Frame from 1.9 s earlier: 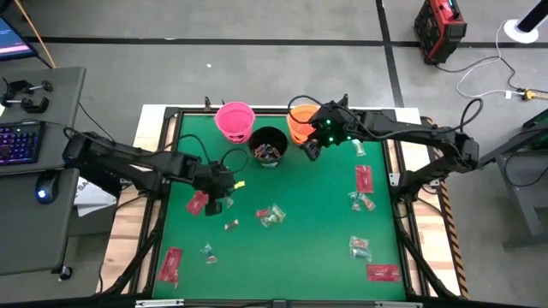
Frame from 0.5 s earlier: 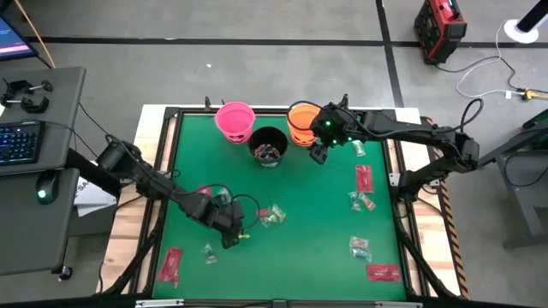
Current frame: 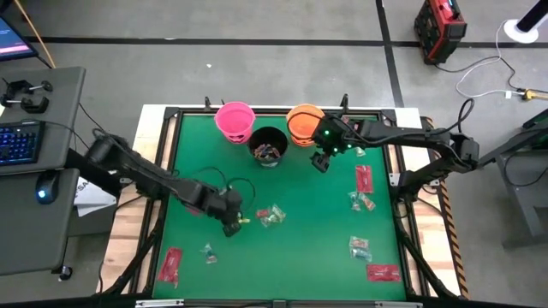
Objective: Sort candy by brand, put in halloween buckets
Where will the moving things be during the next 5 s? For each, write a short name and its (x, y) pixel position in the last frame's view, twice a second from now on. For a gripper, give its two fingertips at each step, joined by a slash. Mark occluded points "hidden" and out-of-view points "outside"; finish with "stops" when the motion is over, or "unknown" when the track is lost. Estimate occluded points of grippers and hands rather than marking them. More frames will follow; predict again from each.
robot's left gripper: (235, 215)/(236, 216) (249, 159)/(249, 159) (255, 147)/(255, 147) (233, 153)/(233, 153) (241, 149)/(241, 149) (249, 141)/(249, 141) (251, 146)/(251, 146) (256, 180)/(256, 180) (247, 147)/(247, 147) (247, 147)/(247, 147) (246, 142)/(246, 142)
robot's right gripper: (311, 159)/(317, 148) (297, 147)/(303, 136) (295, 132)/(301, 124) (290, 128)/(297, 122) (296, 118)/(296, 118) stops

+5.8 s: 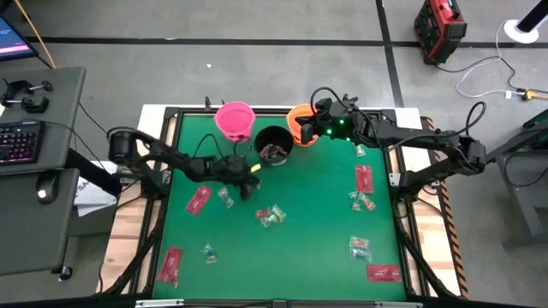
small brown wrapped candy: (258, 185) (249, 192) (248, 192) hidden hidden hidden hidden hidden hidden hidden (275, 150)
robot's left gripper: (256, 184)/(256, 184) (252, 177)/(252, 178) (251, 182)/(246, 191) (254, 190)/(246, 199) (248, 195)/(248, 196) (255, 181)/(255, 182) (275, 146)/(275, 146) (280, 136)/(281, 140) (259, 143)/(261, 152) (235, 168)/(239, 173) (220, 152)/(220, 161)
robot's right gripper: (296, 119)/(296, 119) (296, 119)/(296, 119) (296, 120)/(296, 120) (296, 121)/(296, 121) (296, 124)/(296, 124) (296, 124)/(296, 124) (296, 123)/(296, 123) (294, 120)/(294, 120) (297, 115)/(297, 115) (296, 157)/(297, 154) (284, 209)/(289, 201)

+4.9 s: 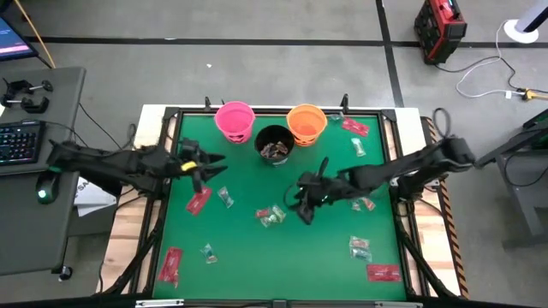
clear wrapped candy: (278, 213) hidden hidden hidden (246, 110) (241, 120) (237, 128) stops
robot's left gripper: (225, 157)/(227, 165) (201, 139)/(200, 148) (202, 139)/(201, 148) (198, 132)/(198, 141) (196, 126)/(198, 134) (199, 122)/(202, 128) (202, 123)/(206, 130) stops
robot's right gripper: (290, 206)/(295, 198) (273, 215)/(277, 206) (280, 210)/(284, 203) (261, 161)/(261, 160) (246, 116)/(246, 116) (240, 118)/(243, 116) (244, 106)/(251, 100) (311, 88)/(323, 82) (334, 108)/(346, 110) (334, 116)/(344, 117) (340, 105)/(340, 105)

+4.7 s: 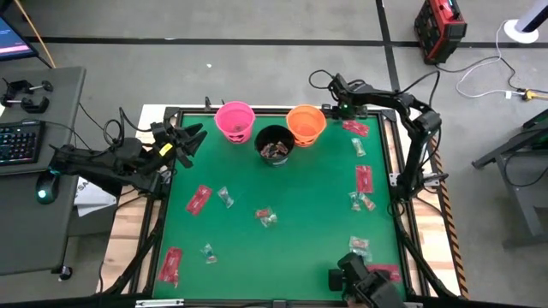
robot's left gripper: (203, 125)/(207, 131) (202, 124)/(206, 130) (202, 124)/(206, 130) (202, 124)/(206, 130) (202, 124)/(206, 130) (203, 126)/(208, 132) (211, 134)/(216, 142) (220, 188)/(216, 199) (232, 194)/(225, 202) (228, 192)/(228, 193) (232, 122)/(232, 123)
robot's right gripper: (336, 119)/(341, 119) (336, 85)/(336, 85) (267, 105)/(267, 105) (243, 113)/(243, 113) (237, 117)/(243, 114) (279, 117)/(287, 107) (324, 142)/(334, 138) (326, 149)/(335, 146) stops

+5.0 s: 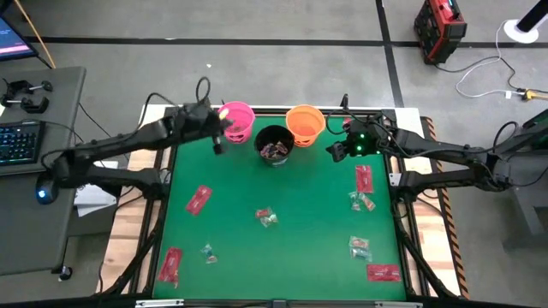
clear wrapped candy: (355, 200) (355, 200) (355, 200) (355, 200) (350, 198) (345, 196) hidden hidden (235, 127) stops
robot's left gripper: (232, 122)/(232, 123) (238, 108)/(242, 115) (233, 119)/(238, 126) (216, 110)/(221, 117) (211, 110)/(214, 119) (211, 109)/(214, 117) (211, 101)/(213, 108) (221, 101)/(222, 109) (217, 100)/(218, 109) (226, 133)/(228, 142) (250, 193)/(249, 205)
robot's right gripper: (326, 149)/(335, 146) (326, 149)/(335, 146) (333, 168)/(339, 162) (348, 197)/(359, 193) (347, 205)/(360, 203) (343, 199)/(345, 198) (286, 148)/(286, 147) (235, 116)/(236, 115) (226, 114)/(234, 112) (258, 111)/(266, 103) (312, 99)/(322, 90)

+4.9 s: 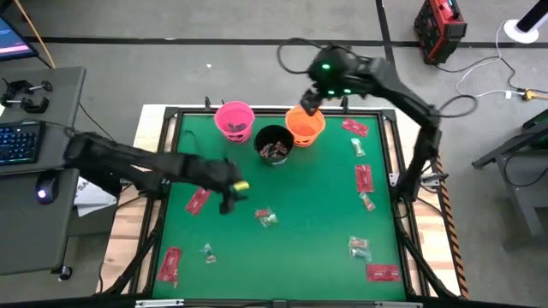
red candy in clear wrapper: (263, 212) hidden hidden hidden hidden hidden (235, 127) stops
pale candy in clear wrapper: (358, 147) (358, 147) (358, 147) (358, 147) (358, 147) (358, 147) (358, 147) (357, 146) (340, 141) (279, 132) (232, 126)
robot's left gripper: (248, 185)/(248, 197) (261, 208)/(258, 220) (260, 209)/(260, 210) (226, 132)/(226, 133) (223, 120)/(228, 123) (227, 116)/(233, 121) (213, 112)/(216, 116) (220, 113)/(224, 117) (220, 112)/(225, 116) stops
robot's right gripper: (302, 98)/(312, 89) (332, 104)/(344, 95) (331, 105)/(343, 96) (331, 105)/(343, 95) (332, 105)/(343, 95) (339, 113)/(352, 105) (350, 143)/(361, 142) (352, 147)/(362, 146) (341, 130)/(342, 130) (278, 117)/(279, 117) (231, 112)/(232, 112)

